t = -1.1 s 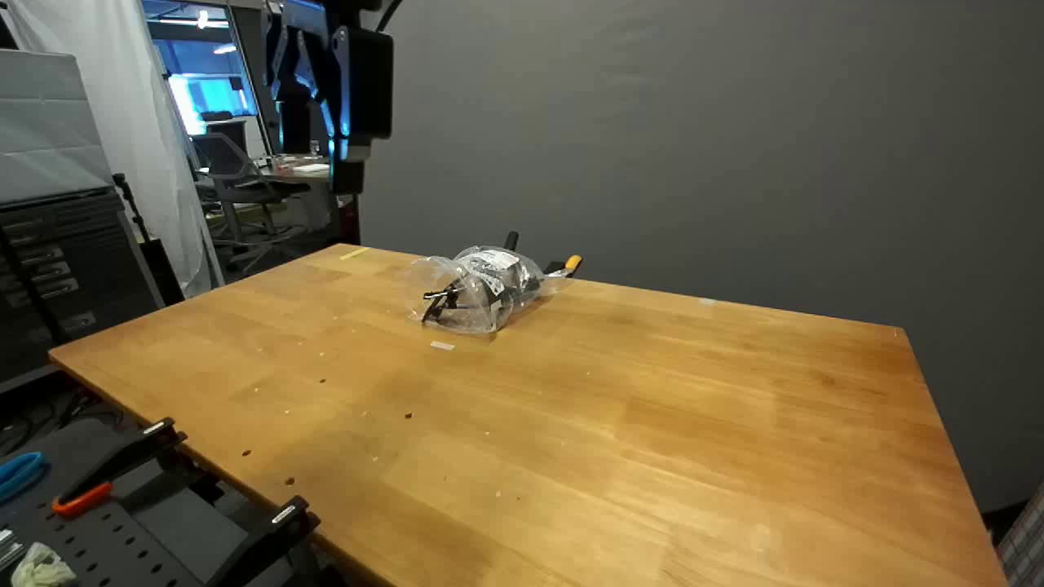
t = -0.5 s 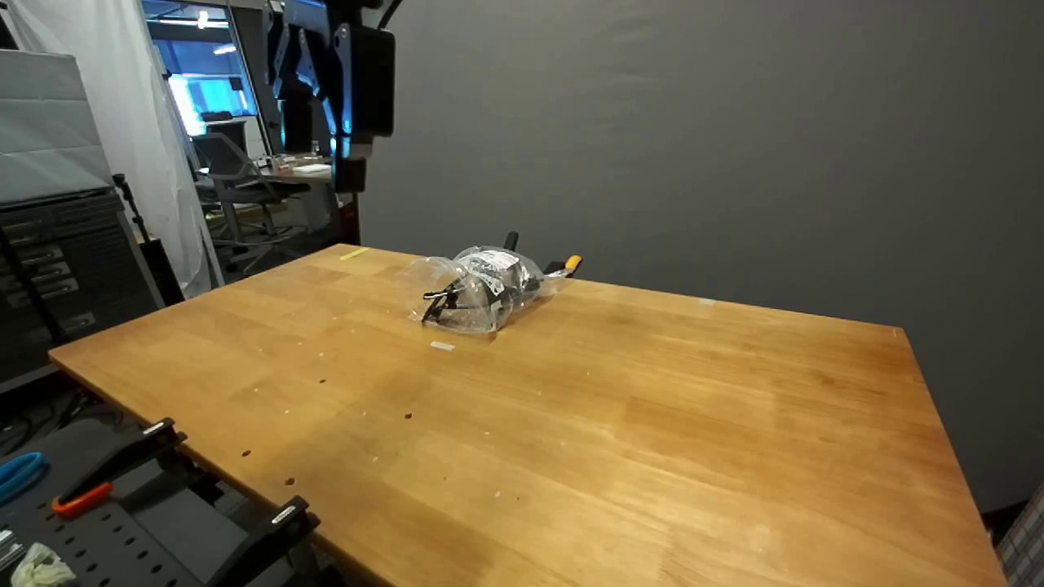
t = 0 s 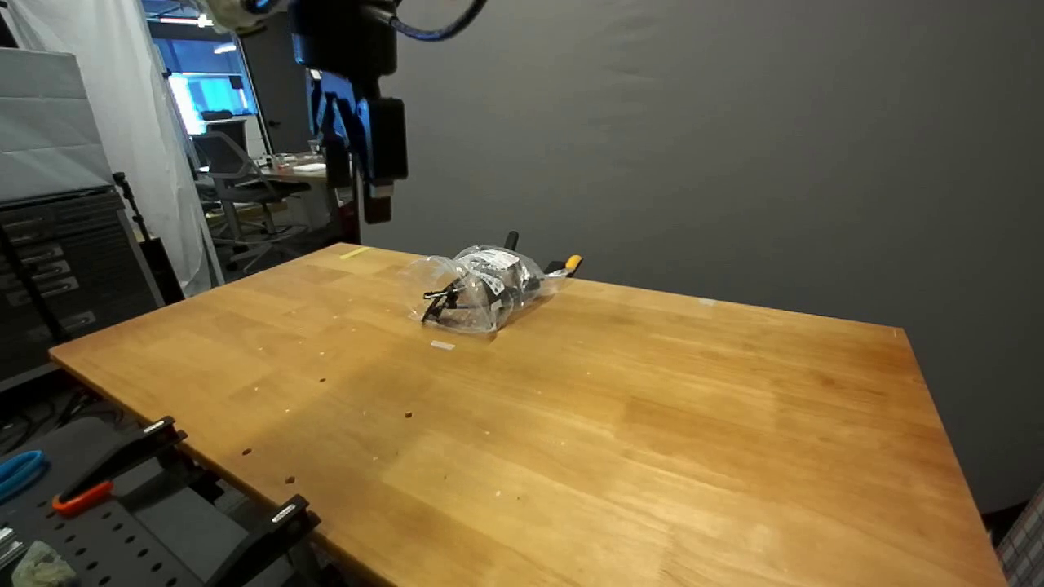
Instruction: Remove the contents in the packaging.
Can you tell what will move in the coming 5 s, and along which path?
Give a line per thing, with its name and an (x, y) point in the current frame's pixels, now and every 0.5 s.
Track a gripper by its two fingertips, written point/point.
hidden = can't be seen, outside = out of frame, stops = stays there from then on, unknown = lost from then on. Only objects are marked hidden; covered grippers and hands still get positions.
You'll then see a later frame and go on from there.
black cable harness: (481, 293) (481, 293) (481, 293) (481, 293) (481, 293) (481, 293) (481, 293) (481, 293) (474, 296) (446, 301) (386, 294)
gripper: (380, 223)/(343, 192) (376, 252)/(348, 223) (393, 273)/(367, 244) (419, 294)/(391, 268) (438, 315)/(407, 290) (469, 314)/(439, 288) (481, 319)/(455, 290) (474, 310)/(461, 294) (465, 309)/(463, 306) (435, 304)/(433, 302) (375, 274)/(372, 272)

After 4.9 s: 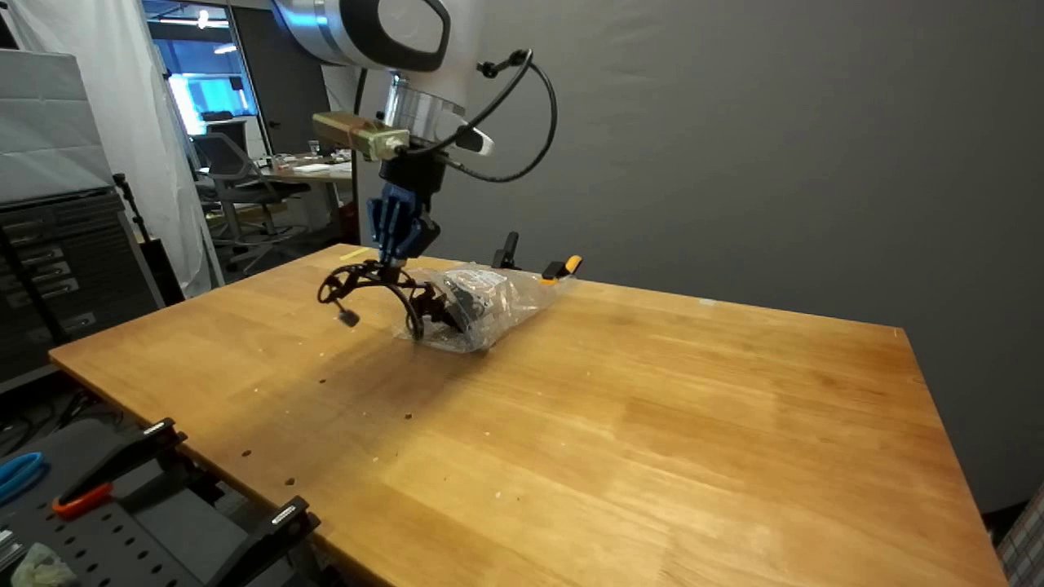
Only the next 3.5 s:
black cable harness: (408, 300) (328, 277) (272, 224) (210, 200) (247, 217) (322, 278) (372, 310) (412, 331)
gripper: (391, 285)/(388, 283) (331, 228)/(327, 227) (288, 145)/(283, 144) (231, 109)/(226, 106) (266, 147)/(262, 144) (346, 236)/(342, 234) (417, 268)/(413, 267) (485, 279)/(456, 277)

